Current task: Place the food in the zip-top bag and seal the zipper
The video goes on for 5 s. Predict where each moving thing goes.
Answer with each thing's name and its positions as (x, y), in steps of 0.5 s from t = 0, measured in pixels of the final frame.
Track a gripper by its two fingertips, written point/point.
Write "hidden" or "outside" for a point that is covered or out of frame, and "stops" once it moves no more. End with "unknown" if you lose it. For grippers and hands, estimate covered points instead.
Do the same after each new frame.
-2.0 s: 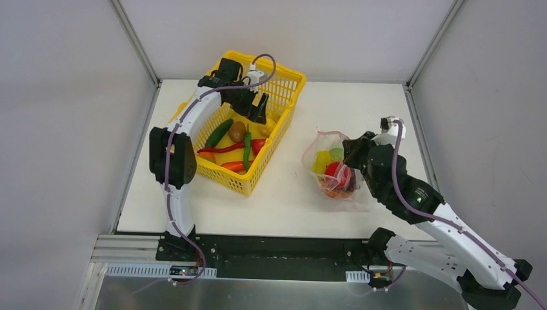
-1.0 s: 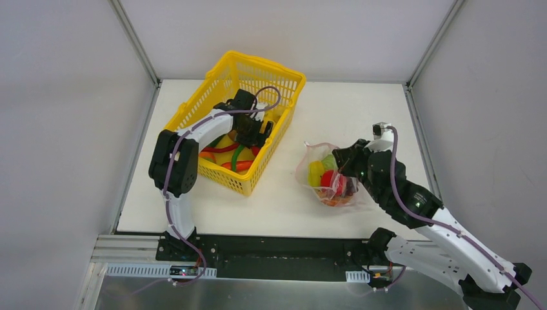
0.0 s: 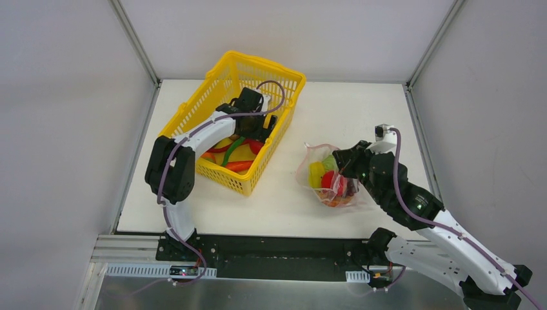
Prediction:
round red fruit: (256, 146) (256, 146) (263, 141) (265, 141) (267, 141) (260, 129) (258, 123) (287, 146) (315, 158) (323, 161) (321, 165)
robot's left gripper: (251, 136)/(271, 142) (253, 137)/(272, 144) (253, 149)/(271, 154) (255, 147)/(275, 151) (263, 145)/(277, 145) (259, 139)/(274, 140) (245, 127)/(261, 130) (274, 142)/(288, 152) (310, 161)/(323, 172) (318, 160)/(335, 174) (316, 153)/(336, 170)

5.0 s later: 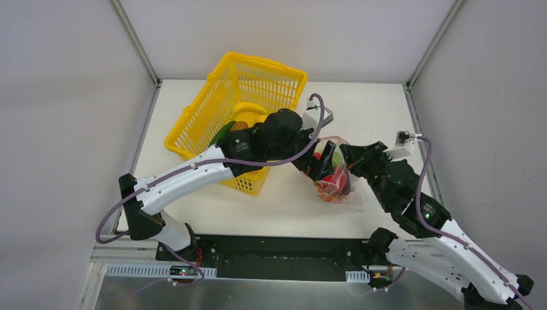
clear zip-top bag: (332, 172) (331, 172) (331, 171) (325, 163) (312, 165) (321, 171) (318, 166) stops
round red fruit: (320, 165) (320, 166) (320, 166) (327, 155) (318, 155) (313, 162) (311, 162) (309, 166) (309, 167) (308, 167) (311, 161)
robot's left gripper: (315, 152)/(334, 170) (291, 163)/(305, 171) (308, 166)/(308, 166) (312, 143)/(312, 143) (323, 134)/(323, 134) (309, 141)/(309, 141) (312, 131)/(319, 135) (271, 139)/(296, 148) (286, 158)/(310, 158) (294, 157)/(309, 156) (303, 153)/(303, 153)
robot's right gripper: (342, 144)/(342, 144) (343, 144)/(343, 144) (343, 146)/(343, 146) (339, 148)/(339, 148) (329, 151)/(329, 151) (330, 148)/(330, 148) (336, 145)/(336, 145) (335, 142)/(335, 142) (332, 142)/(332, 142) (331, 142)/(331, 142) (328, 145)/(328, 145)

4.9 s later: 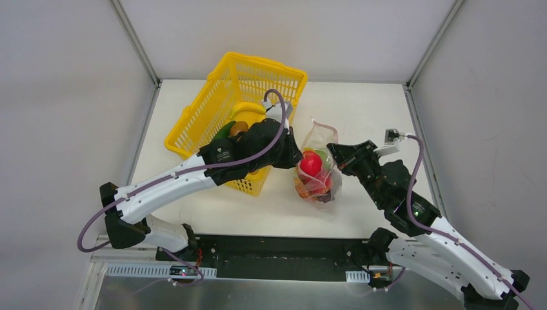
clear zip-top bag: (317, 168) (315, 159) (313, 162) (313, 175) stops
round red fruit: (310, 164) (316, 151) (318, 150) (318, 159) (315, 168) (303, 169) stops
robot's left gripper: (303, 155)/(303, 155) (312, 122)/(312, 122) (321, 134)/(321, 135) (314, 139)/(314, 139) (309, 138)/(309, 138) stops
robot's right gripper: (329, 144)/(329, 144) (339, 146)/(339, 146) (326, 147)/(326, 147) (324, 148)/(327, 150) (330, 150)/(342, 145) (350, 136)/(370, 130) (352, 155)/(369, 147) (339, 170)/(356, 158) (303, 161)/(330, 142) (334, 94)/(371, 92) (371, 109)/(397, 112)

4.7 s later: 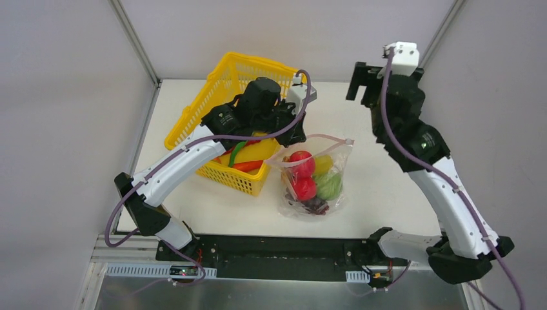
clear zip-top bag: (312, 176) (312, 178) (312, 179) (311, 177) (310, 172) (310, 167) (312, 162) stops
round red fruit: (301, 164) (302, 169) (302, 173) (301, 171) (298, 166) (298, 159) (301, 149) (306, 143) stops
robot's left gripper: (307, 138)/(307, 138) (307, 141)/(307, 141) (306, 143)/(306, 143) (310, 137)/(310, 137) (315, 133)/(315, 133) (314, 130)/(314, 130) (289, 113)/(309, 131) (233, 115)/(258, 123) (235, 127)/(257, 128) (232, 119)/(254, 118) (238, 124)/(255, 123)
robot's right gripper: (358, 77)/(393, 80) (367, 112)/(389, 112) (354, 118)/(365, 110) (323, 138)/(332, 127) (310, 145)/(320, 134) (321, 131)/(321, 131) (330, 127)/(330, 127) (333, 127)/(333, 127) (332, 128)/(332, 128) stops

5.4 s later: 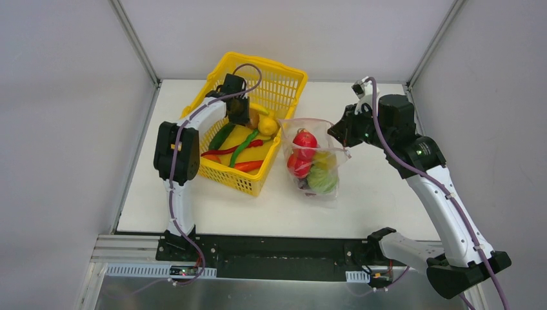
brown potato: (250, 119) (250, 119) (249, 118) (247, 113) (256, 109) (271, 105) (303, 126) (311, 123) (314, 134) hidden hidden
robot's left gripper: (247, 124)/(250, 123) (240, 119)/(255, 119) (243, 124)/(258, 122) (245, 127)/(253, 126) (250, 106)/(260, 106) (264, 116)/(273, 122) (293, 134)/(299, 142) (299, 131)/(306, 139) (299, 138)/(305, 148) (307, 139)/(314, 158) (322, 149)/(329, 168)

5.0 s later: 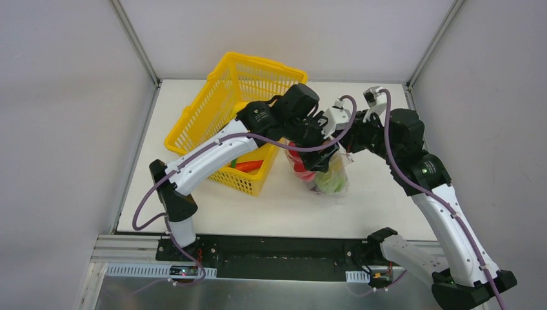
yellow plastic basket: (239, 123) (239, 123) (234, 120) (218, 111) (214, 109) stops
clear zip-top bag: (319, 161) (322, 158) (324, 157) (323, 157) (322, 161) (321, 167) (321, 170) (315, 175) (297, 185) (279, 189) (279, 183)
round red fruit: (300, 148) (305, 144) (310, 143) (307, 147) (304, 154) (302, 169) (300, 173) (294, 175) (278, 180) (262, 182) (261, 178)
brown potato: hidden (327, 146) (330, 144) (328, 147) (325, 151) (323, 161) (320, 163) (316, 168) (301, 180) (283, 185) (283, 178)
robot's left gripper: (322, 150)/(329, 169) (299, 145)/(310, 170) (284, 163)/(300, 180) (246, 152)/(268, 161) (266, 137)/(285, 150) (289, 130)/(301, 152) (297, 153)/(302, 166) (298, 155)/(298, 156) (280, 166)/(280, 166) (263, 161)/(263, 161) (266, 155)/(266, 155)
robot's right gripper: (333, 131)/(333, 131) (338, 129)/(338, 129) (341, 127)/(341, 127) (336, 129)/(337, 129) (332, 134)/(332, 134) (327, 145)/(327, 145) (326, 148)/(326, 148) (324, 151)/(324, 151) (316, 154)/(316, 153) (309, 155)/(315, 143) (317, 182)/(323, 164)

